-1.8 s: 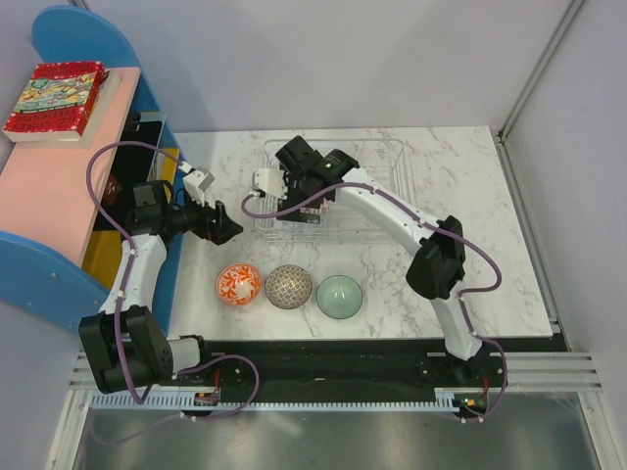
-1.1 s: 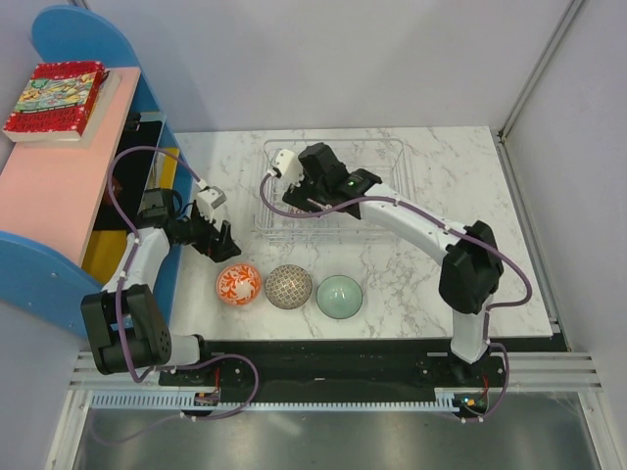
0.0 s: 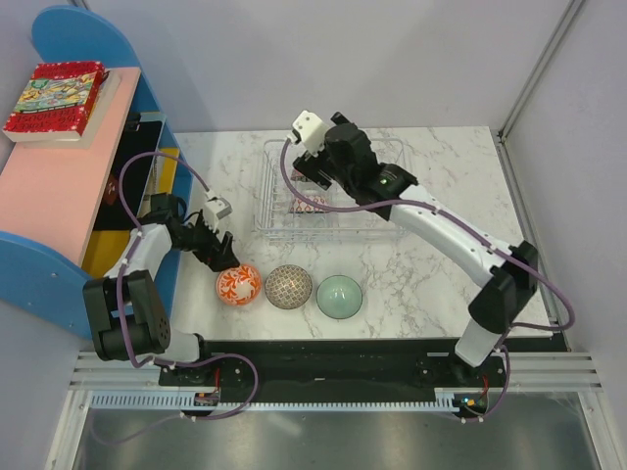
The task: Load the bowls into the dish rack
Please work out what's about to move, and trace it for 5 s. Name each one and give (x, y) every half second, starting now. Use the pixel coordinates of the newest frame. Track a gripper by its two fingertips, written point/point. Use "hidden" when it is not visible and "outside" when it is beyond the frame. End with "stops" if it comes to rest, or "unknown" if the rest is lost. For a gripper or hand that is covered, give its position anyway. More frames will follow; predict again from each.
orange floral bowl: (238, 284) (238, 284) (237, 259) (250, 233) (271, 229) (276, 228) (278, 231) (278, 231) (278, 231) (280, 233) (306, 209)
robot's left gripper: (222, 247)/(239, 263) (233, 271)/(239, 279) (235, 269)/(235, 269) (250, 217)/(250, 217) (273, 213)/(273, 214) (278, 209)/(278, 210) (279, 211)/(280, 212) (279, 211)/(280, 212) (280, 210)/(280, 211) (278, 203)/(283, 213) (256, 191)/(272, 216)
robot's right gripper: (320, 164)/(345, 135) (348, 185)/(373, 156) (343, 185)/(370, 156) (305, 215)/(323, 191) (292, 223)/(298, 214) (292, 224)/(296, 218) (290, 225)/(294, 220) (291, 227)/(293, 223) (292, 229)/(293, 226) (292, 230)/(294, 228) (305, 220)/(313, 219)

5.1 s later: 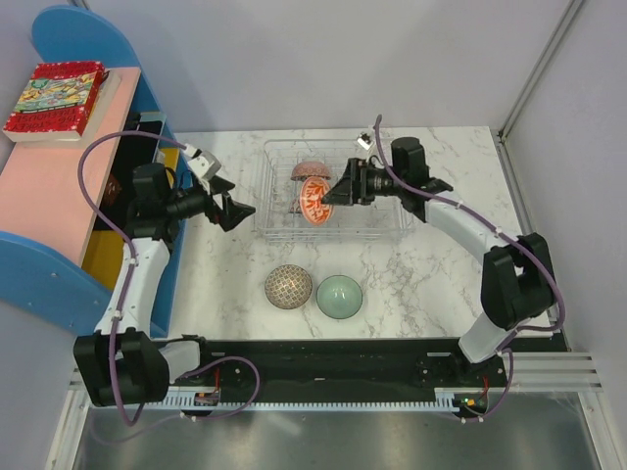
orange floral bowl: (315, 200) (371, 155) (377, 173) (374, 176) (374, 177) (375, 180) (376, 183) stops
robot's left gripper: (237, 186)/(255, 208) (242, 204)/(259, 222) (243, 207)/(259, 226) (243, 209)/(259, 227) (244, 209)/(260, 227) (244, 209)/(260, 227) (244, 209)/(260, 227) (265, 215)/(278, 234) stops
robot's right gripper: (322, 201)/(334, 200) (361, 162)/(387, 155) (362, 182)/(385, 169) (361, 183)/(381, 168) (366, 184)/(383, 168) (370, 185)/(386, 168) (363, 195)/(383, 173) (345, 178)/(370, 159) (308, 181)/(333, 162) (304, 190)/(328, 172) (304, 190)/(328, 171)

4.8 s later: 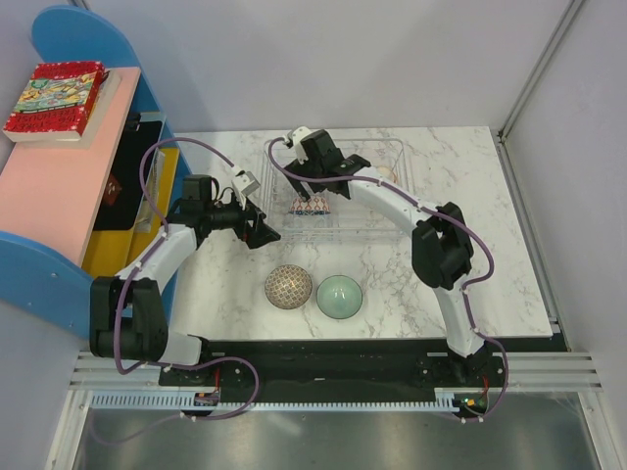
brown lattice-patterned bowl: (288, 287) (288, 287) (288, 287) (288, 287) (288, 287) (288, 287) (288, 287) (288, 287) (287, 287) (277, 291) (278, 268)
robot's left gripper: (266, 216)/(280, 235) (266, 216)/(280, 235) (266, 216)/(280, 235) (266, 216)/(279, 236) (266, 216)/(279, 236) (266, 216)/(279, 236) (266, 216)/(279, 236) (270, 232)/(280, 257) (270, 264)/(279, 288) (275, 281)/(277, 286) (278, 262)/(278, 262)
robot's right gripper: (304, 190)/(328, 171) (307, 189)/(331, 169) (325, 195)/(348, 175) (327, 197)/(350, 177) (312, 191)/(336, 172) (302, 190)/(325, 173) (305, 190)/(327, 174) (334, 207)/(356, 181) (344, 214)/(366, 183) (343, 216)/(364, 185) (329, 227)/(347, 198)

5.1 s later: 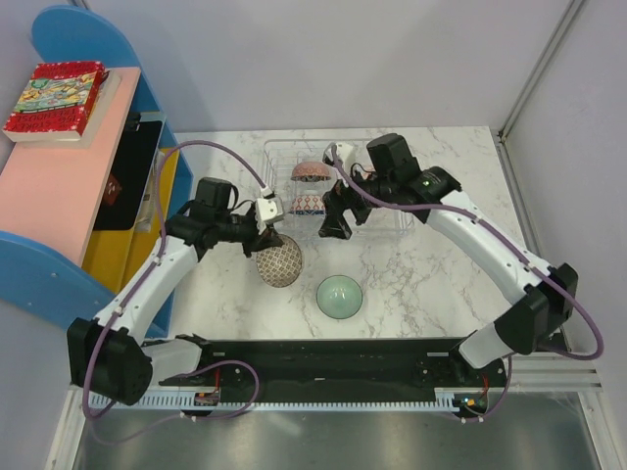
brown lattice-patterned bowl: (279, 260) (285, 248) (286, 242) (287, 241) (289, 241) (290, 242) (301, 232) (333, 201) (372, 191) (375, 196) (375, 199)
robot's left gripper: (283, 242)/(283, 242) (289, 229)/(289, 229) (290, 221)/(290, 221) (289, 221)/(289, 221) (291, 220)/(291, 220) (291, 216)/(293, 223) (279, 197)/(292, 228) (233, 190)/(251, 214) (234, 207)/(251, 227) (236, 211)/(252, 231) (237, 213)/(253, 233)
robot's right gripper: (320, 232)/(335, 208) (309, 235)/(314, 228) (306, 235)/(312, 231) (302, 234)/(307, 236) (299, 232)/(302, 235) (300, 233)/(302, 237) (308, 225)/(312, 230) (331, 196)/(348, 193) (365, 191)/(389, 184) (369, 208)/(393, 198) (361, 200)/(384, 187)

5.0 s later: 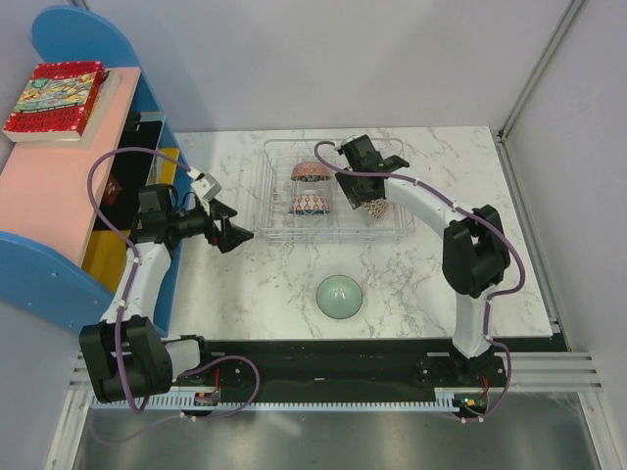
orange floral bowl: hidden hidden hidden (380, 183) (380, 184) (378, 188) (378, 195) stops
brown lattice-patterned bowl: (374, 199) (377, 201) (379, 207) (376, 211) (375, 215) (375, 223) (374, 229) (376, 232) (378, 237) (379, 233) (379, 230)
robot's right gripper: (360, 200)/(383, 187) (366, 203)/(389, 188) (370, 212)/(391, 196) (369, 216)/(388, 198) (363, 226)/(384, 205) (350, 229)/(373, 207) (361, 204)/(375, 192) (369, 218)/(372, 215) (376, 205)/(381, 202) (378, 199)/(383, 196) (372, 194)/(385, 186)

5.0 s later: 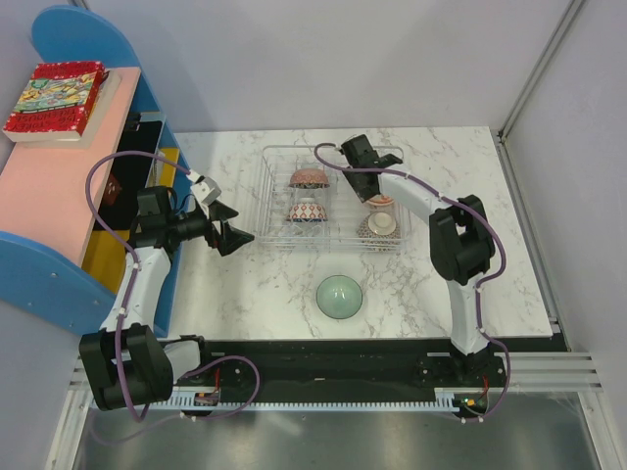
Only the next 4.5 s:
robot's right gripper: (371, 194)/(386, 184) (375, 175)/(396, 164) (372, 177)/(397, 168) (369, 183)/(390, 176) (372, 184)/(395, 177) (373, 186)/(395, 178) (371, 186)/(392, 180) stops

